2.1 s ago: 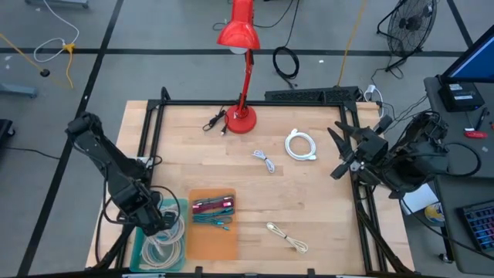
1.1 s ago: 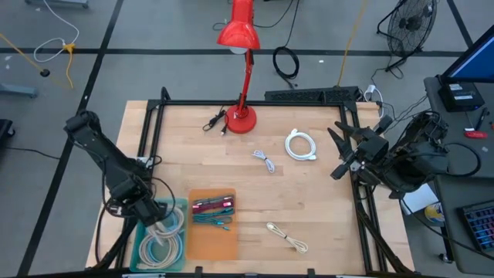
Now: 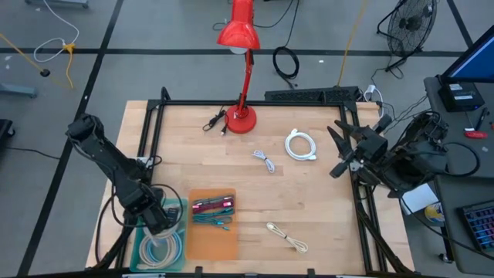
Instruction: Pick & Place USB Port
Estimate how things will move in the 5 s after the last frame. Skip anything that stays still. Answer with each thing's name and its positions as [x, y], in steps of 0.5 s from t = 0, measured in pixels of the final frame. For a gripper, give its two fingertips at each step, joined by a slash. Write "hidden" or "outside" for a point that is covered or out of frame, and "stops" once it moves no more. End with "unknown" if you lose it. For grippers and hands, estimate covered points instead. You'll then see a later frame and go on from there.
robot's left gripper: [155, 221]/[155, 221] [161, 219]/[161, 219] [174, 204]/[174, 204] [200, 173]/[200, 173] [211, 164]/[211, 164] [212, 166]/[212, 167] [212, 168]/[212, 168] [212, 169]/[212, 169] [212, 175]/[212, 175] [218, 196]/[218, 196] [219, 211]/[219, 212]
robot's right gripper: [328, 126]/[333, 121] [328, 126]/[333, 121] [328, 126]/[333, 121] [327, 119]/[332, 115] [324, 100]/[330, 98] [313, 92]/[319, 90] [271, 124]/[274, 121] [266, 197]/[268, 193] [282, 234]/[284, 231] [285, 244]/[285, 244] [285, 246]/[289, 239]

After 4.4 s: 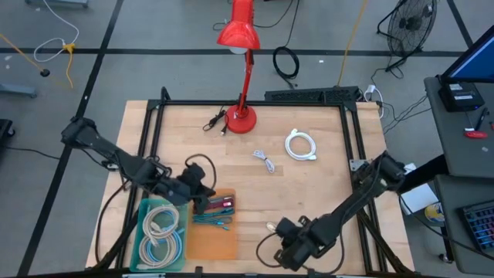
cream bundled USB cable: [288, 239] [288, 239] [288, 239] [287, 239] [254, 223] [210, 211] [205, 217] [210, 227] [214, 236] stops
robot's left gripper: [216, 192]/[216, 192] [221, 209]/[221, 209] [215, 220]/[215, 220] [215, 219]/[215, 219] [211, 196]/[211, 196] [188, 170]/[188, 170] [184, 173]/[184, 173] [184, 177]/[184, 177] stops
robot's right gripper: [284, 243]/[284, 243] [285, 246]/[289, 241] [290, 243]/[296, 237] [289, 242]/[289, 242] [253, 225]/[253, 225] [212, 213]/[212, 213] [207, 234]/[207, 234] [215, 238]/[215, 237] [222, 241]/[222, 241] stops

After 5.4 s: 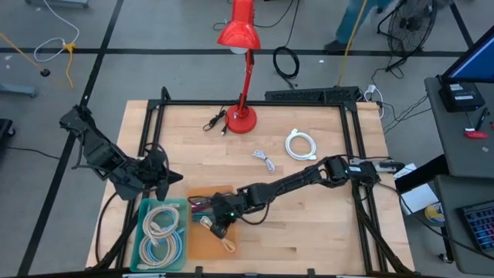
small white USB cable: [265, 161] [265, 161] [265, 161] [265, 161] [265, 161] [266, 164] [258, 165] [239, 161] [229, 166] [221, 181] [205, 198]
robot's left gripper: [184, 177]/[184, 178] [183, 178]/[183, 178] [183, 180]/[183, 181] [182, 181]/[182, 181] [182, 182]/[182, 182] [182, 183]/[182, 183] [183, 178]/[183, 178] [189, 169]/[189, 169] [218, 168]/[216, 173] [224, 165]/[220, 172] [216, 175]/[215, 176]
robot's right gripper: [217, 224]/[217, 224] [212, 215]/[212, 215] [233, 180]/[233, 180] [263, 165]/[263, 165] [264, 161]/[267, 160] [263, 164]/[268, 162] [272, 174]/[272, 173] [237, 154]/[237, 154] [232, 167]/[232, 167] [220, 181]/[220, 180] [216, 189]/[216, 186]

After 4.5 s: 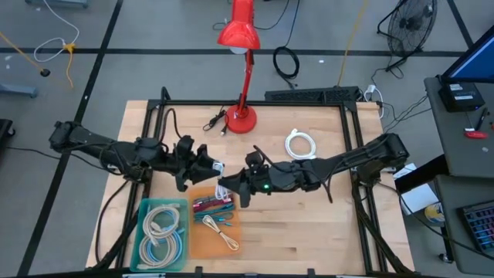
small white USB cable: [221, 181] [205, 198] [190, 215] [211, 233] [214, 242] [213, 245] [212, 246] [211, 242] [210, 235] stops
robot's left gripper: [224, 165]/[220, 172] [216, 175]/[215, 176] [196, 215]/[196, 216] [217, 235]/[216, 236] [217, 243]/[217, 245] [220, 235]/[220, 243] [217, 231]/[218, 243] [218, 233]/[219, 247] [216, 222]/[219, 234] [210, 214]/[210, 215] [215, 222]/[215, 222]
robot's right gripper: [220, 181]/[220, 180] [216, 189]/[216, 186] [244, 199]/[243, 195] [244, 193]/[245, 189] [246, 202]/[247, 198] [248, 208]/[248, 203] stops

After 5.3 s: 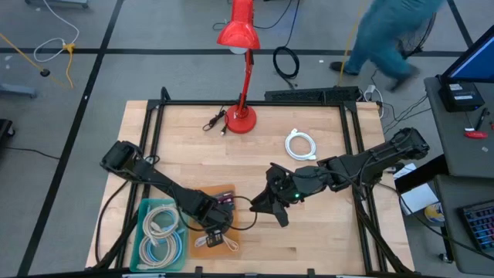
cream bundled USB cable: [221, 234] [221, 234] [221, 234] [221, 234] [221, 234] [221, 235] [220, 235] [220, 236] [224, 237] [230, 239] [231, 236]
small white USB cable: [210, 238] [211, 244] [211, 243] [211, 243] [211, 243] [211, 244] [210, 244] [210, 245] [215, 245] [222, 246] [224, 242]
orange tray: [214, 222] [214, 222] [214, 222] [214, 222] [214, 222] [214, 222] [214, 222] [214, 222] [218, 223] [222, 224] [225, 219]
robot's left gripper: [217, 227]/[217, 227] [217, 238]/[217, 238] [220, 228]/[220, 228] [215, 217]/[215, 217] [212, 221]/[212, 221] [208, 227]/[208, 227] [206, 235]/[206, 235] [212, 235]/[212, 235] [213, 246]/[213, 246] [219, 240]/[219, 240] [223, 235]/[223, 235]

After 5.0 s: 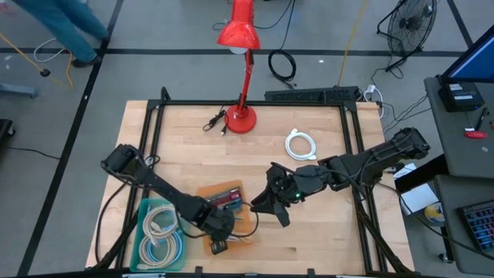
orange tray: [225, 219] [225, 219] [225, 219] [225, 219] [225, 216] [225, 212] [224, 210] [225, 210] [223, 218] [222, 225] [221, 229]
maroon bundled cable: [221, 198] [221, 198] [221, 198] [221, 198] [221, 197] [220, 193] [219, 192] [220, 192] [219, 198] [217, 205] [217, 208]
teal bundled cable: [223, 212] [223, 212] [223, 212] [223, 212] [223, 210] [222, 206] [222, 205] [223, 205] [221, 211] [220, 218] [219, 221]
robot's left gripper: [223, 235]/[223, 235] [225, 233]/[225, 233] [227, 229]/[227, 229] [226, 230]/[226, 230] [224, 223]/[224, 223] [224, 214]/[224, 214] [229, 216]/[229, 216] [226, 218]/[226, 218] [223, 235]/[223, 235] [216, 245]/[216, 245] [222, 223]/[222, 223]

